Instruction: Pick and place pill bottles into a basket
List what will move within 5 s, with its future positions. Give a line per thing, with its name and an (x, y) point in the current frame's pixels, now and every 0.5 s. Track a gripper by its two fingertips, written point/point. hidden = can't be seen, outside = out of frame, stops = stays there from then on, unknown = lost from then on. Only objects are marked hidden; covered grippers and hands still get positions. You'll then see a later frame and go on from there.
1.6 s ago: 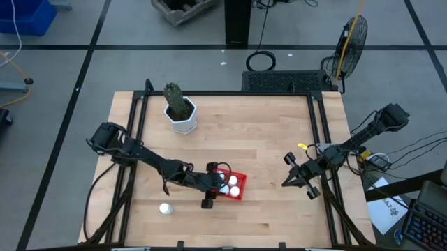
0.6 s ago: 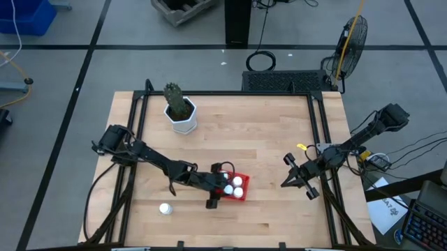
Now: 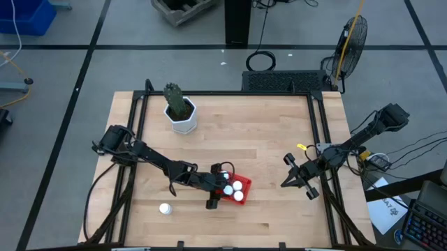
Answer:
robot's left gripper: (230, 185)/(229, 195) (230, 185)/(229, 196) (231, 185)/(230, 195) (231, 189)/(229, 200) (230, 189)/(228, 200) (210, 188)/(210, 199) (175, 194)/(177, 205) (161, 201)/(164, 211) (162, 201)/(165, 211) (163, 201)/(166, 211) (164, 195)/(170, 204)

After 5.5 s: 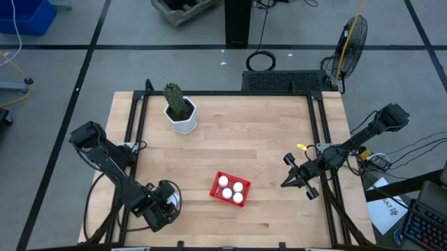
white pill bottle: (171, 200) (173, 202) (179, 202) (188, 208) (199, 208) (208, 199) (208, 198) stops
robot's left gripper: (166, 199)/(172, 206) (164, 201)/(172, 211) (172, 201)/(175, 208) (182, 208)/(184, 215) (198, 208)/(198, 215) (207, 197)/(207, 204) stops
robot's right gripper: (282, 186)/(281, 186) (282, 186)/(281, 186) (282, 186)/(281, 186) (282, 186)/(282, 186) (283, 173)/(283, 173) (255, 176)/(254, 172) (229, 190)/(227, 174) (217, 199)/(214, 184) (224, 210)/(219, 194) (218, 199)/(216, 183) (217, 200)/(214, 185)

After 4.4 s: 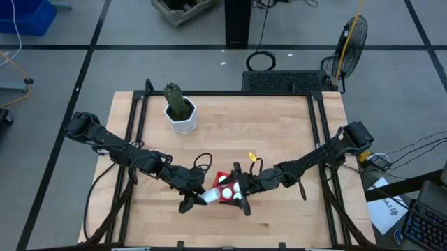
white pill bottle: (210, 196) (210, 195) (211, 195) (213, 195) (218, 197) (236, 197) (237, 189) (235, 183) (232, 177) stops
robot's left gripper: (208, 196)/(207, 203) (208, 196)/(207, 203) (210, 193)/(209, 201) (210, 193)/(209, 201) (213, 191)/(210, 206) (218, 189)/(215, 205) (223, 168)/(221, 183) (221, 176)/(217, 189) (221, 171)/(218, 184) (221, 160)/(220, 173) (222, 164)/(221, 179)
robot's right gripper: (219, 201)/(217, 185) (217, 200)/(214, 185) (215, 200)/(213, 186) (215, 198)/(213, 189) (219, 201)/(217, 191) (240, 202)/(239, 192) (243, 195)/(241, 183) (239, 184)/(238, 172) (238, 184)/(236, 172) (235, 185)/(234, 173) (234, 181)/(234, 170)

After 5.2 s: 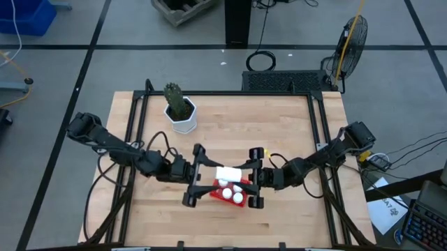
white pill bottle: (228, 174) (227, 176) (226, 176) (220, 177) (212, 177) (213, 183) (215, 191) (215, 190) (216, 190) (219, 190) (220, 191)
robot's left gripper: (223, 166)/(221, 187) (225, 163)/(223, 181) (224, 168)/(222, 179) (216, 167)/(215, 177) (215, 171)/(213, 180) (215, 179)/(214, 187) (220, 185)/(219, 193) (219, 183)/(218, 191) (219, 184)/(219, 192) (221, 187)/(221, 194) (222, 186)/(222, 195)
robot's right gripper: (234, 180)/(234, 168) (233, 182)/(233, 170) (233, 182)/(233, 168) (236, 193)/(242, 171) (250, 203)/(258, 183) (257, 202)/(266, 183) (258, 200)/(267, 181) stops

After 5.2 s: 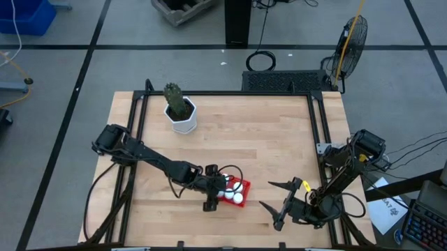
robot's left gripper: (223, 184)/(222, 198) (222, 187)/(221, 200) (215, 181)/(215, 182) (205, 190)/(205, 191) (188, 185)/(188, 185) (176, 167)/(176, 167) (170, 159)/(170, 159) (172, 151)/(172, 152) stops
robot's right gripper: (260, 201)/(268, 182) (260, 201)/(268, 182) (260, 200)/(269, 182) (261, 195)/(263, 187) (255, 183)/(255, 183) (278, 158)/(278, 158) (276, 159)/(276, 159) (272, 154)/(272, 154) (273, 150)/(273, 150) stops

